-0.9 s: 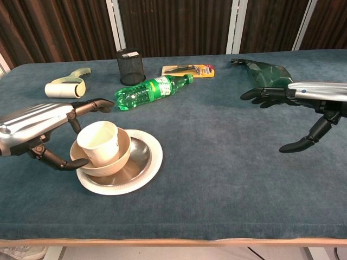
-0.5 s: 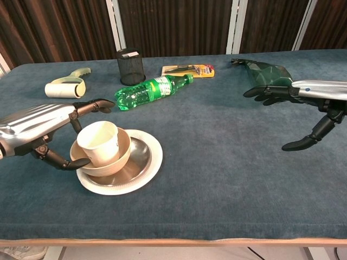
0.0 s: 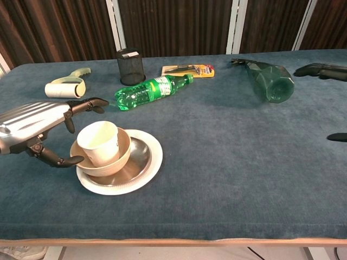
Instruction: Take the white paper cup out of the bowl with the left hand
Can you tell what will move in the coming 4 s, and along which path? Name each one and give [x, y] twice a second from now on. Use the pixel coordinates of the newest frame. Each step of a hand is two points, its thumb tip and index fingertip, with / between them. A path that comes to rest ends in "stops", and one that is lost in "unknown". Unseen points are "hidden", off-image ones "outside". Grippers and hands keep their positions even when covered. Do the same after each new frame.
white paper cup: [100, 144] [100, 147] [98, 148] [92, 144] [40, 117] [20, 137] [22, 143] [23, 146] [23, 146]
left robot hand: [83, 158]/[108, 103] [92, 162]/[116, 107] [96, 160]/[118, 108] [89, 148]/[111, 100] [37, 121]/[55, 70] [15, 141]/[31, 95] [10, 153]/[27, 102] [8, 160]/[25, 106] outside

